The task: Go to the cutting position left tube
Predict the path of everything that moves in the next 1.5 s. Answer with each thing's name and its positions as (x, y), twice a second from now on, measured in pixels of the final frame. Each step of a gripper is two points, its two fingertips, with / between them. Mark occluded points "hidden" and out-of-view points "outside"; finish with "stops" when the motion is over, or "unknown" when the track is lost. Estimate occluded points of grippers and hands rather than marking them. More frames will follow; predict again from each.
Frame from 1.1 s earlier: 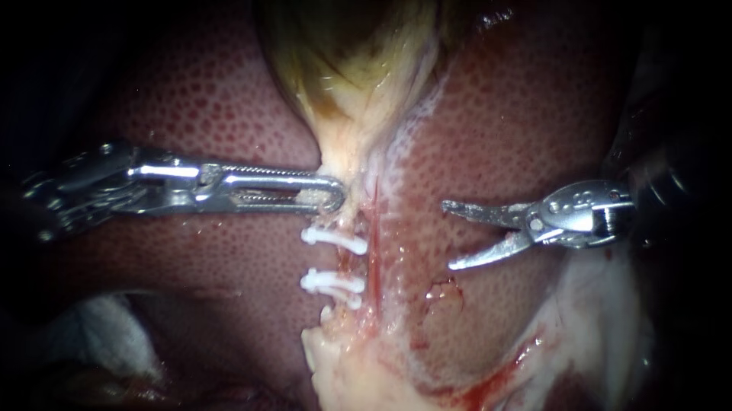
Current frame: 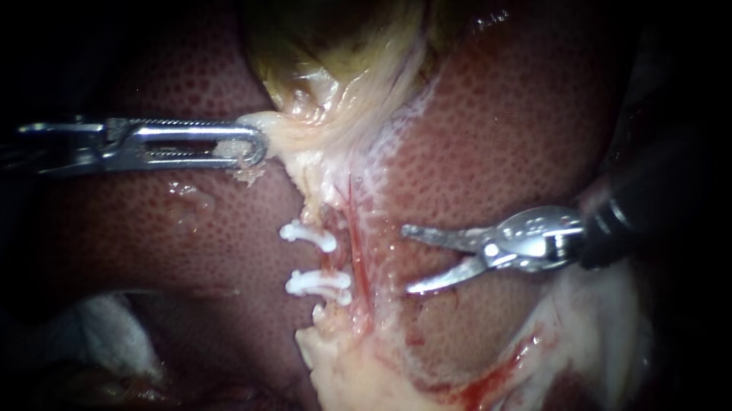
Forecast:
right gripper (scissors): (401, 231)/(406, 289) (354, 238)/(348, 291) (312, 244)/(298, 293) (288, 243)/(279, 291)

